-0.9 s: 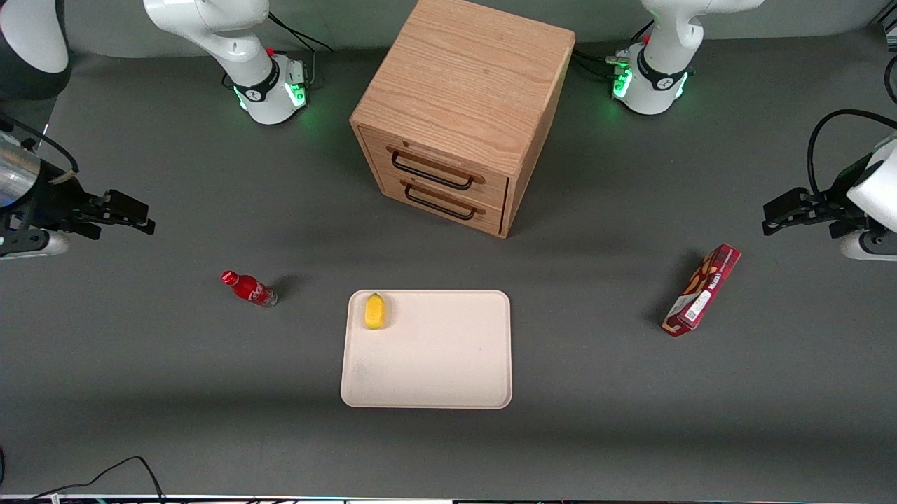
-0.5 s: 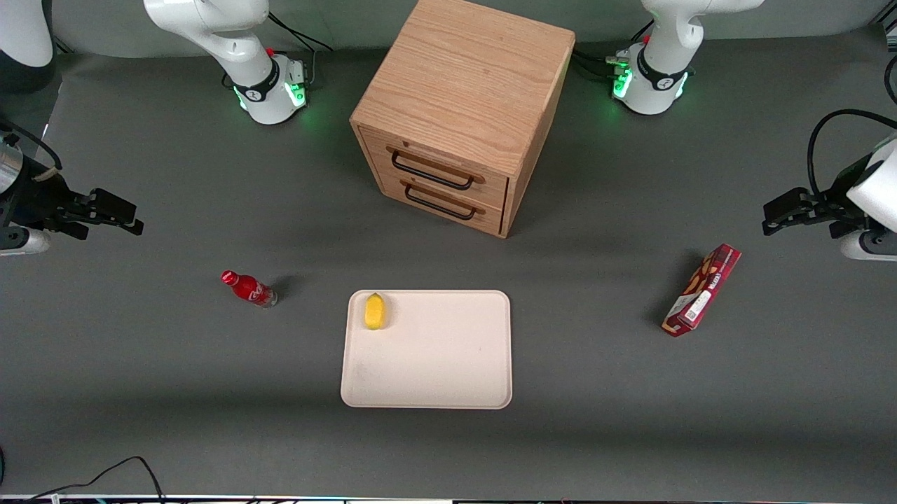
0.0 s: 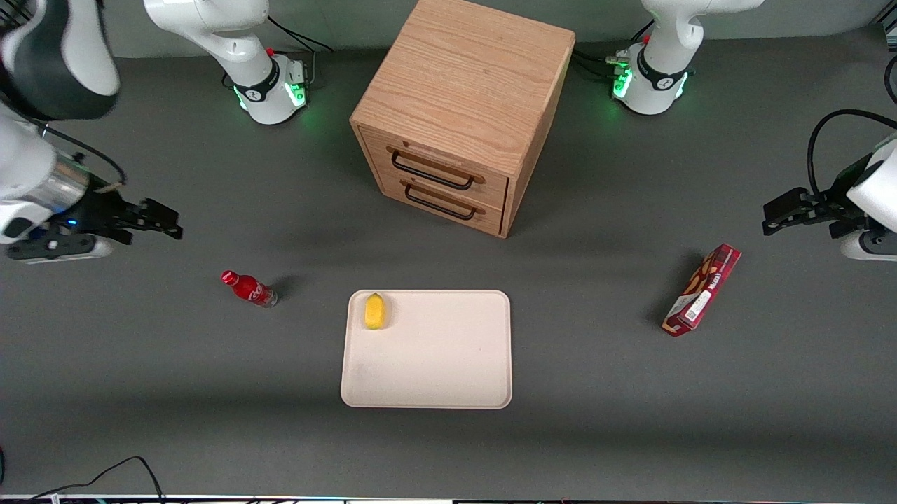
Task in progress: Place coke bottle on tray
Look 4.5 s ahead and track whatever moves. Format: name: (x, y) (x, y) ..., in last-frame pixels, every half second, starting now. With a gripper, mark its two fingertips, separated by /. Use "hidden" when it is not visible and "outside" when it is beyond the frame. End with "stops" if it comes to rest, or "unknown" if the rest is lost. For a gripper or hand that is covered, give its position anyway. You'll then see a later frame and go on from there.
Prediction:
red coke bottle: (251, 290) (251, 290) (251, 290) (253, 289) (237, 269) (182, 222) (231, 264) (340, 339) (358, 371) (359, 374)
gripper: (132, 239)/(178, 234) (189, 261)/(231, 255) (207, 283)/(245, 278) (232, 283)/(246, 281) (224, 269)/(237, 267) (150, 214)/(167, 212) (176, 258)/(194, 258) (326, 337)/(341, 340) (341, 368)/(355, 371) (329, 369)/(358, 375)

